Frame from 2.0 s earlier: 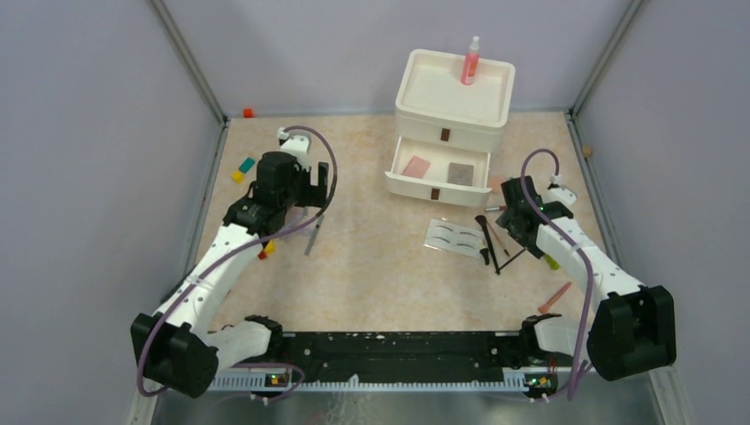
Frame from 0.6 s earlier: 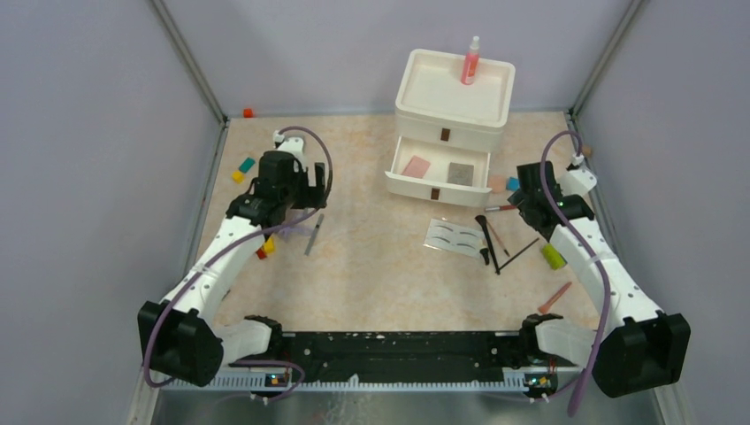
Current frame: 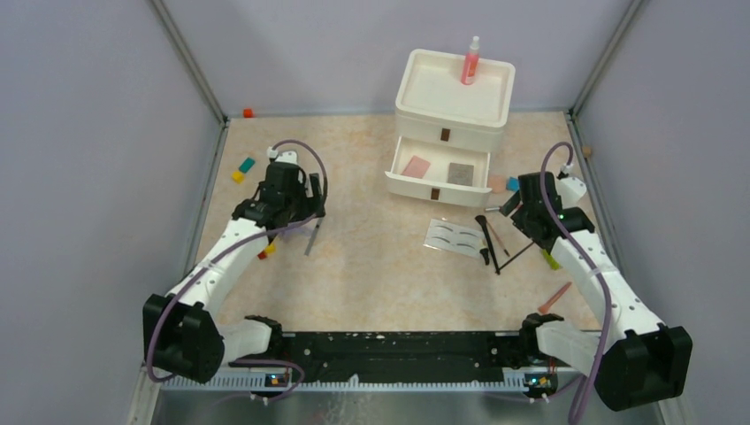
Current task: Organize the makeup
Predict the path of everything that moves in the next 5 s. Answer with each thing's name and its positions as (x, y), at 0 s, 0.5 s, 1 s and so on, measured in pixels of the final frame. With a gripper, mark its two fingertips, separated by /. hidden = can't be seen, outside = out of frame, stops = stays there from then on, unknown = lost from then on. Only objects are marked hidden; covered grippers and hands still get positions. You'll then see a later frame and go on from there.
long gray makeup pencil: (314, 235) (314, 235) (314, 235) (314, 235) (314, 235) (314, 235) (314, 235) (314, 235) (320, 236) (336, 240) (355, 246)
robot's left gripper: (288, 211)/(320, 207) (292, 215)/(322, 210) (269, 203)/(295, 194) (270, 204)/(297, 197) (271, 206)/(299, 200) (273, 206)/(301, 201) (272, 206)/(301, 204) (269, 205)/(298, 201) (271, 205)/(288, 200) (271, 204)/(287, 199) (261, 206)/(277, 201)
robot's right gripper: (512, 211)/(536, 231) (507, 228)/(531, 245) (498, 228)/(523, 243) (493, 224)/(519, 237) (492, 220)/(517, 232) (490, 221)/(515, 233) stops

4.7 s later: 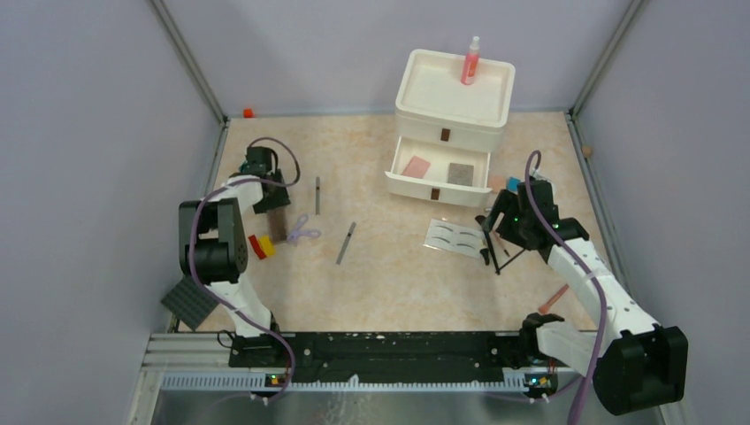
brown eyeshadow palette: (277, 221) (309, 205) (342, 189) (362, 180) hidden hidden hidden (437, 171) stops
long gray makeup pencil: (346, 243) (363, 249) (381, 255) (397, 260) (412, 266) (427, 272) (440, 277) (452, 282) (462, 287) (471, 292) (478, 296)
robot's left gripper: (268, 210)/(284, 205) (252, 198)/(269, 192) (305, 163)/(324, 163) (398, 138)/(413, 152) (448, 150)/(450, 171) (457, 156)/(456, 176) (463, 144)/(463, 176) (433, 114)/(457, 145) (392, 175)/(422, 190) (346, 176)/(377, 180) (351, 137)/(382, 143)
robot's right gripper: (485, 224)/(509, 235) (485, 221)/(510, 232) (491, 217)/(515, 228) (504, 214)/(529, 226) (525, 211)/(551, 224) (526, 212)/(553, 224) (522, 213)/(549, 225) (514, 213)/(541, 226) (501, 217)/(527, 230) (473, 216)/(494, 224) (465, 211)/(484, 218)

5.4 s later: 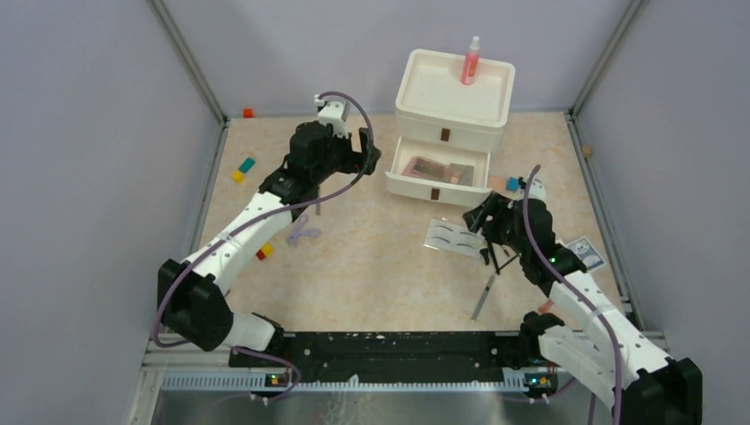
white drawer organizer: (451, 124) (451, 124) (451, 124) (451, 124) (451, 124) (451, 124) (451, 124) (451, 125) (447, 129) (426, 130) (409, 133)
white drawer holding compacts: (438, 171) (438, 171) (438, 171) (438, 171) (438, 171) (438, 171) (438, 171) (438, 172) (427, 176) (424, 178) (416, 182)
brown eyeshadow palette: (437, 171) (437, 171) (437, 171) (437, 171) (437, 171) (437, 171) (437, 171) (437, 172) (422, 176) (414, 179) (405, 184)
pink spray bottle: (471, 61) (471, 61) (471, 61) (471, 61) (471, 61) (471, 61) (471, 61) (471, 61) (476, 75) (459, 92) (423, 94)
orange makeup sponge: hidden hidden hidden hidden hidden hidden hidden hidden (455, 219) (465, 240) (472, 249)
robot's left gripper: (349, 147)/(380, 152) (346, 159)/(377, 161) (353, 158)/(384, 160) (360, 157)/(389, 159) (353, 133)/(382, 133) (365, 103)/(391, 104) (388, 86)/(412, 90) (400, 84)/(414, 89) (400, 86)/(403, 87) (367, 98)/(371, 98) (353, 108)/(357, 107)
robot's right gripper: (466, 214)/(485, 222) (467, 221)/(489, 229) (475, 214)/(501, 223) (475, 212)/(501, 222) (475, 211)/(502, 221) (461, 212)/(486, 219) (455, 212)/(475, 220) (455, 214)/(473, 223) (460, 210)/(478, 219) (460, 214)/(478, 223) (457, 211)/(474, 219)

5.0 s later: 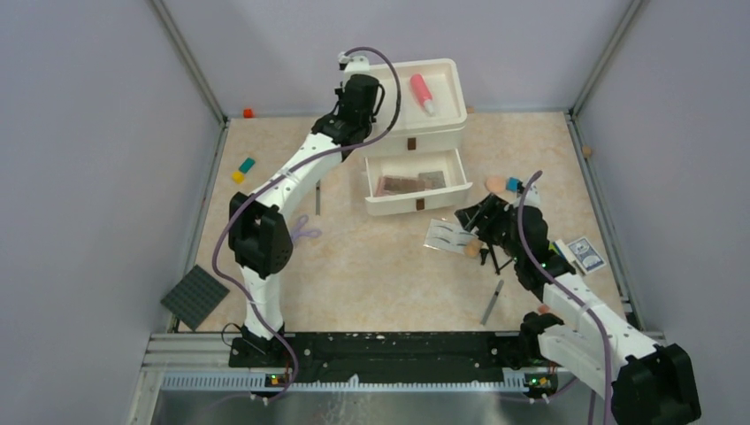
white drawer organizer: (409, 133) (405, 129) (401, 126) (397, 123) (399, 125) (401, 126) (402, 127) (403, 127) (404, 129) stops
white drawer holding compacts: (416, 182) (411, 176) (406, 170) (402, 162) (402, 159) (402, 157) stops
empty white drawer: hidden hidden hidden hidden hidden hidden (403, 177) (404, 177) (407, 185) (410, 195) (411, 199)
brown eyeshadow palette: (405, 184) (400, 176) (394, 168) (389, 160) hidden hidden hidden hidden hidden hidden hidden
pink spray bottle: (423, 94) (401, 100) (379, 106) (360, 112) (361, 112) (363, 113) (365, 114) (365, 114) stops
robot's right gripper: (457, 211)/(474, 219) (420, 206)/(430, 208) (399, 199)/(409, 200) (396, 165)/(405, 164) (392, 156)/(401, 155) (394, 166)/(409, 164) (397, 183)/(411, 182) (403, 182)/(403, 182) (410, 206)/(410, 206) (415, 221)/(416, 221) (417, 224)/(417, 224)

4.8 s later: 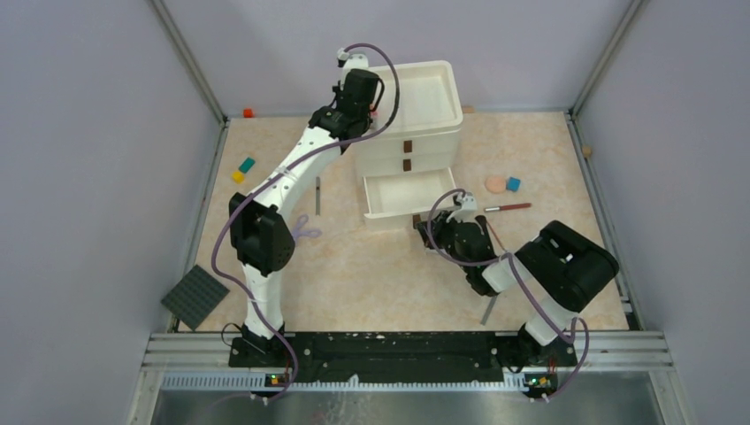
pink spray bottle: (370, 113) (372, 113) (374, 113) (374, 113) (374, 113) (373, 112) (372, 112) (367, 106) (362, 99) stops
robot's right gripper: (417, 223)/(417, 223) (411, 226)/(411, 226) (415, 229)/(415, 229) (413, 247)/(413, 247) (417, 241)/(434, 239) (446, 204)/(467, 208) (444, 194)/(462, 196) (436, 161)/(455, 162) (432, 173)/(449, 174) (405, 212)/(421, 211) (395, 216)/(411, 216)

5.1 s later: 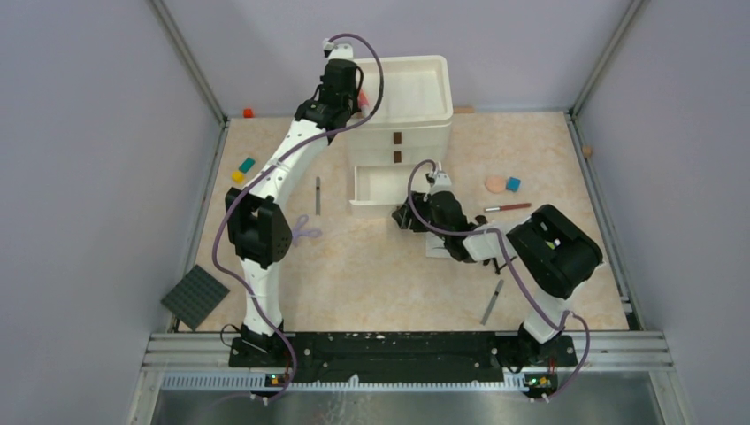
white drawer holding compacts: (397, 147) (397, 147) (397, 147) (397, 147) (397, 147) (397, 147) (397, 146) (397, 144) (398, 157) (398, 169) (398, 174)
robot's right gripper: (393, 213)/(408, 213) (397, 211)/(399, 211) (400, 214)/(400, 214) (404, 230)/(404, 230) (397, 197)/(414, 196) (392, 166)/(408, 166) (385, 157)/(401, 158) (393, 155)/(393, 155) (399, 173)/(400, 173) (401, 187)/(401, 187) (397, 196)/(398, 196)

